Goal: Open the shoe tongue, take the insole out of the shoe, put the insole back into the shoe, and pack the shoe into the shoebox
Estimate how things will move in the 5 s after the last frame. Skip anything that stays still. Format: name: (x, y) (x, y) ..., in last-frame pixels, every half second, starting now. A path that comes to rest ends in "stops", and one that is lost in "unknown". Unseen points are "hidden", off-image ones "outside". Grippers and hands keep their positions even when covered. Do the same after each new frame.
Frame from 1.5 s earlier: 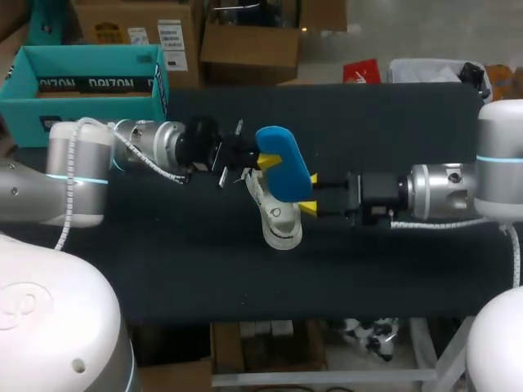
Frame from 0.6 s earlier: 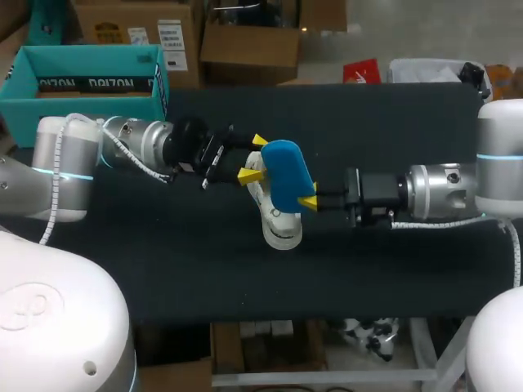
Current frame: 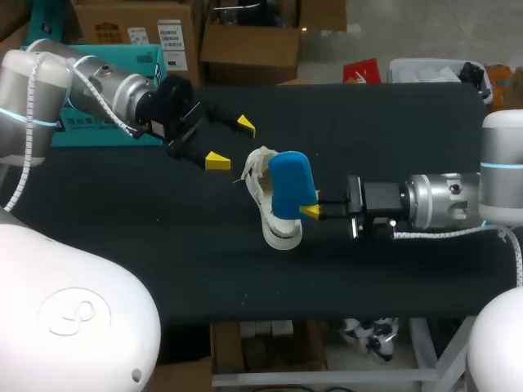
blue and cream insole: (292, 185) (290, 188) (287, 191) (285, 194) (290, 193) (291, 192) (290, 194) (282, 194) (277, 193) (277, 193) (272, 192)
robot's left gripper: (236, 143) (236, 142) (235, 131) (244, 135) (244, 140) stops
robot's right gripper: (306, 208) (301, 216) (301, 217) (298, 214) (303, 212) (302, 211) (302, 211) (291, 212) stops

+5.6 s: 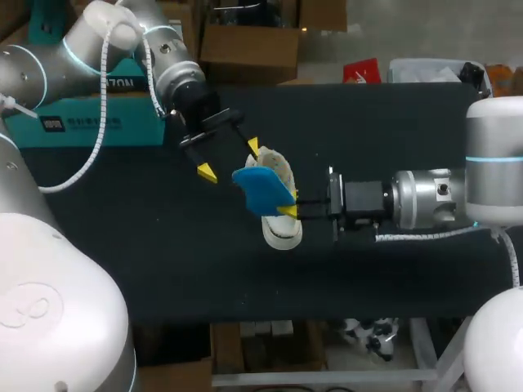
robot's left gripper: (235, 161) (239, 184) (224, 186) (227, 186) (246, 199) (245, 197) (256, 195) (263, 193) stops

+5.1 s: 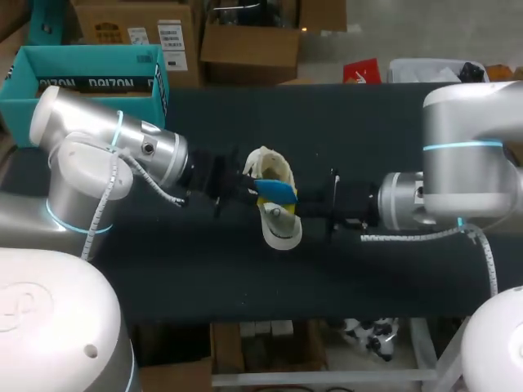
robot's left gripper: (266, 194) (264, 191) (269, 193) (264, 197) (265, 193) (264, 194) (252, 194) (259, 197) stops

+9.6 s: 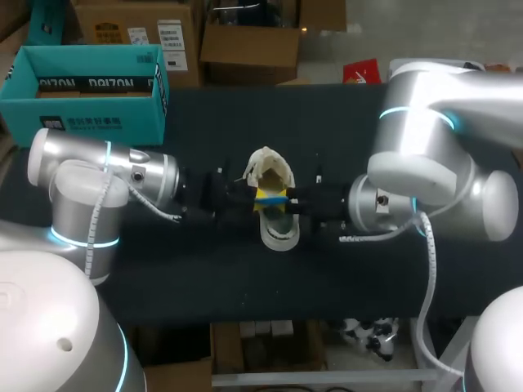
robot's left gripper: (263, 199) (264, 201) (264, 198) (266, 196) (264, 196) (257, 197) (261, 199) (263, 199) (263, 200) (251, 193) (232, 189)
robot's right gripper: (282, 203) (282, 203) (283, 201) (284, 202) (282, 202) (283, 204) (283, 207) (282, 209) (280, 208) (278, 214) (280, 224)

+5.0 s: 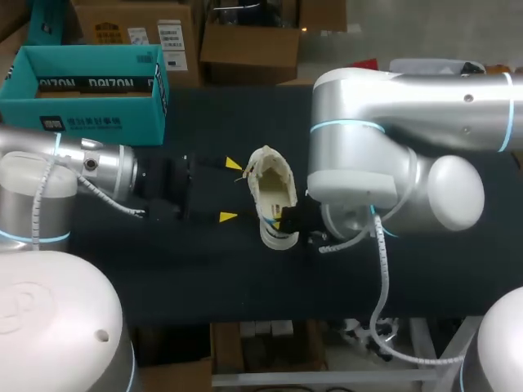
robot's left gripper: (232, 189) (217, 192) (214, 193) (208, 192) (207, 182) (199, 175) (202, 175) stops
robot's right gripper: (280, 224) (281, 231) (280, 222) (272, 222) (278, 229) (272, 214) (284, 206) (292, 198) (306, 194) (309, 191) (321, 186)

